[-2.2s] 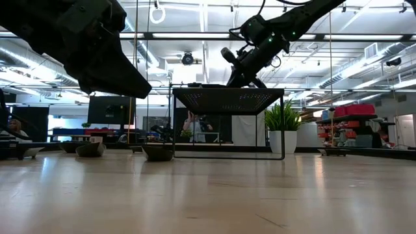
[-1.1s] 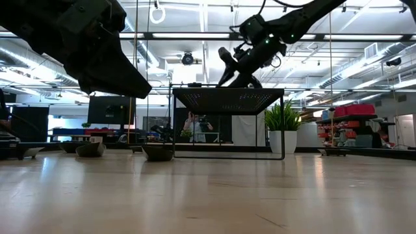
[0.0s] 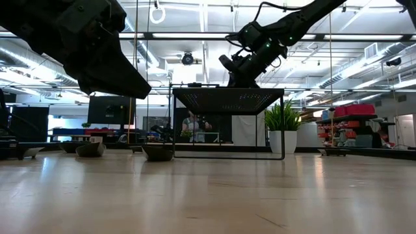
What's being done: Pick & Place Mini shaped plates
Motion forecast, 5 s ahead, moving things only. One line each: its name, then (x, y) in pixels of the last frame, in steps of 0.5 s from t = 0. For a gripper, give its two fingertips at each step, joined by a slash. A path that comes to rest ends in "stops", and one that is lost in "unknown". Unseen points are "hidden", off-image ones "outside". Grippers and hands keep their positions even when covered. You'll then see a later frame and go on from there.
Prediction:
black rectangular mini plate: (20, 153) (20, 153) (20, 153) (20, 153) (20, 153) (20, 152) (20, 152) (52, 96) (124, 22) (125, 22) (134, 26)
robot's left gripper: (146, 96)/(149, 91) (146, 96)/(149, 91) (130, 93)/(129, 86) outside (6, 128)/outside outside outside (33, 70)/(33, 70) outside outside outside
robot's right gripper: (223, 97)/(223, 97) (216, 73)/(216, 73) (209, 2)/(209, 2) outside (201, 23)/(201, 24) (199, 23)/(200, 23) (199, 23)/(200, 23) outside outside outside outside

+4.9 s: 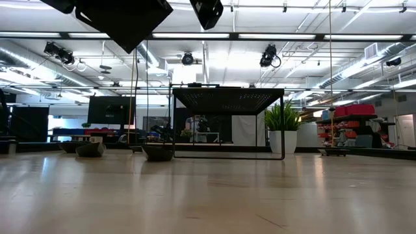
black rectangular mini plate: (129, 21) (165, 35) (220, 24) (228, 76) (229, 84) stops
robot's left gripper: outside (114, 17)/(91, 3) (136, 70)/(130, 68) (148, 85)/(144, 84) (150, 81)/(146, 79) (151, 80)/(147, 77) (151, 80)/(147, 77) (93, 103)/(90, 103) (83, 121)/(75, 128) (86, 136)/(76, 142) (79, 150)/(70, 154)
robot's right gripper: outside (174, 18)/(174, 18) (214, 8)/(214, 8) (228, 76)/(228, 76) (227, 85)/(227, 84) (228, 64)/(228, 62) (244, 12)/(245, 14) (253, 37)/(253, 37) (215, 37)/(215, 38) (211, 38)/(211, 39) (211, 37)/(211, 38)

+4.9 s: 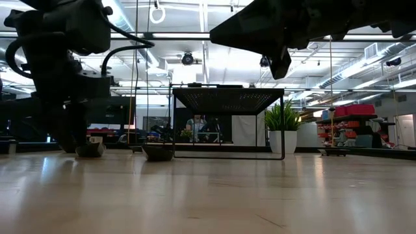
black spoon-shaped mini dish: (91, 150) (84, 152) (66, 155) (66, 156) (66, 156) (66, 156) (66, 156) (66, 156) (68, 161) (70, 161) (83, 163)
robot's left gripper: (82, 147)/(72, 152) (79, 153)/(73, 154) (62, 143)/(55, 142) (76, 128)/(72, 128) (71, 149)/(67, 149) (40, 147)/(38, 147) (77, 136)/(76, 136) (66, 158)/(66, 158) (75, 154)/(74, 154) (67, 132)/(67, 132) (73, 152)/(73, 152)

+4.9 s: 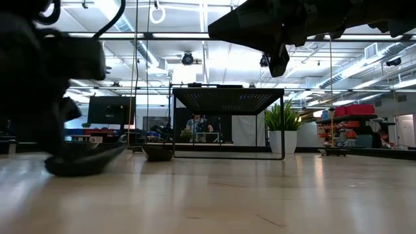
black spoon-shaped mini dish: (81, 163) (92, 164) (103, 164) (112, 164) (112, 164) (119, 164) (125, 164) (161, 40) (222, 53) (235, 70) (247, 86)
robot's left gripper: (60, 159)/(60, 159) (99, 150)/(99, 150) (38, 162)/(37, 162) (41, 147)/(40, 147) (55, 139)/(54, 139) (61, 136)/(60, 136) (61, 136)/(60, 136) (64, 134)/(63, 134) (76, 125)/(75, 125) stops
robot's right gripper: (209, 33)/(209, 34) (207, 25)/(207, 27) (148, 69)/(163, 84) (127, 132)/(149, 140) (125, 148)/(140, 153) (123, 154)/(138, 158) (131, 154)/(132, 155) (161, 50)/(161, 51) (224, 51)/(224, 51) (247, 77)/(248, 77) (248, 84)/(248, 85)

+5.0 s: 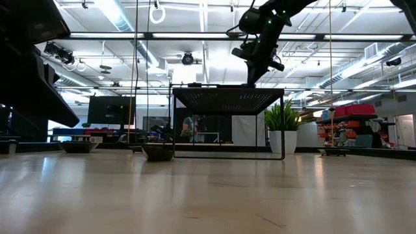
robot's left gripper: (76, 124)/(75, 124) (77, 123)/(76, 123) (80, 121)/(79, 121) (81, 120)/(81, 120) (87, 119)/(87, 119) (90, 120)/(90, 119) (90, 121)/(89, 121) (89, 121)/(89, 121) (99, 120)/(99, 120) (109, 122)/(109, 122) (109, 122)/(109, 122)
robot's right gripper: (248, 84)/(248, 85) (249, 90)/(249, 90) (250, 100)/(250, 100) (247, 98)/(251, 99) (256, 90)/(258, 91) (254, 99)/(255, 99) (255, 82)/(255, 82) (253, 31)/(253, 31) (352, 119)/(352, 119) (336, 133)/(336, 131) (342, 151)/(339, 147)

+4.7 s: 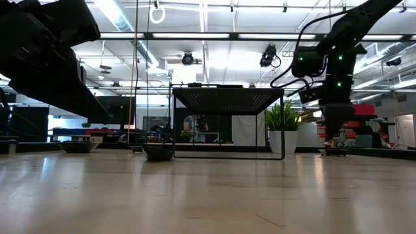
black footed mini plate: (333, 152) (333, 152) (333, 152) (333, 152) (337, 152) (318, 103) (256, 62) (238, 62) (231, 72) (229, 79) (229, 81)
robot's right gripper: (330, 139)/(330, 136) (345, 155)/(343, 151) (337, 154)/(336, 150) (337, 154)/(336, 152) (339, 154)/(339, 153) (320, 102)/(320, 102) (257, 46)/(257, 46) (228, 65)/(228, 65) (224, 73)/(224, 73) (227, 77)/(227, 76) (228, 78)/(228, 77)

